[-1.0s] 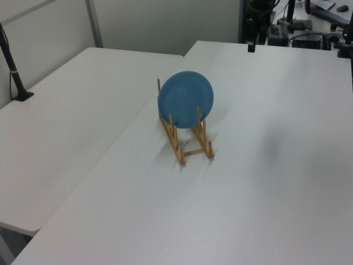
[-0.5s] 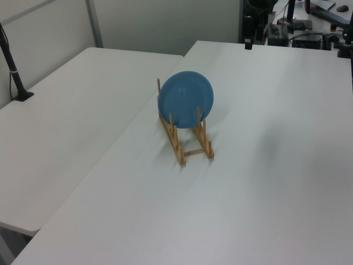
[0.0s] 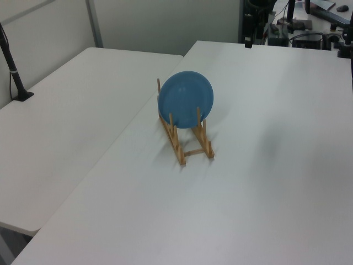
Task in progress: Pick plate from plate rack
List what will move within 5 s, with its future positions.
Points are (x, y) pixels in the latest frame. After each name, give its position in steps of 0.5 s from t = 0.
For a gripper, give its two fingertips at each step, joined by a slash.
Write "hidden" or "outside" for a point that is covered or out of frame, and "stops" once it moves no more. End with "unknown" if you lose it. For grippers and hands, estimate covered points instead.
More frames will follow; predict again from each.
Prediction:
blue plate: (185, 99) (185, 99) (185, 99) (185, 99) (185, 99) (185, 99) (185, 97) (183, 96) (180, 77) (178, 47) (193, 39)
gripper: (259, 39)/(249, 48) (253, 31)/(247, 39) (226, 21)/(224, 36) (198, 46)/(196, 65) (192, 57)/(190, 71) (191, 64)/(190, 77) (190, 70)/(190, 72) (189, 70)/(189, 72) (186, 56)/(186, 57) (191, 21)/(190, 23) (209, 20)/(208, 20)

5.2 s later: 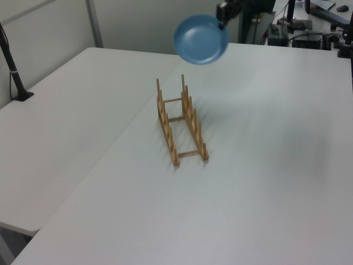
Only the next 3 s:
blue plate: (201, 39) (224, 60) (227, 86) (228, 88) stops
gripper: (221, 29)/(220, 29) (243, 54)/(242, 54) (244, 79)/(244, 79) (250, 79)/(243, 80) (248, 63)/(235, 65) (250, 49)/(238, 57) (257, 44)/(248, 54)

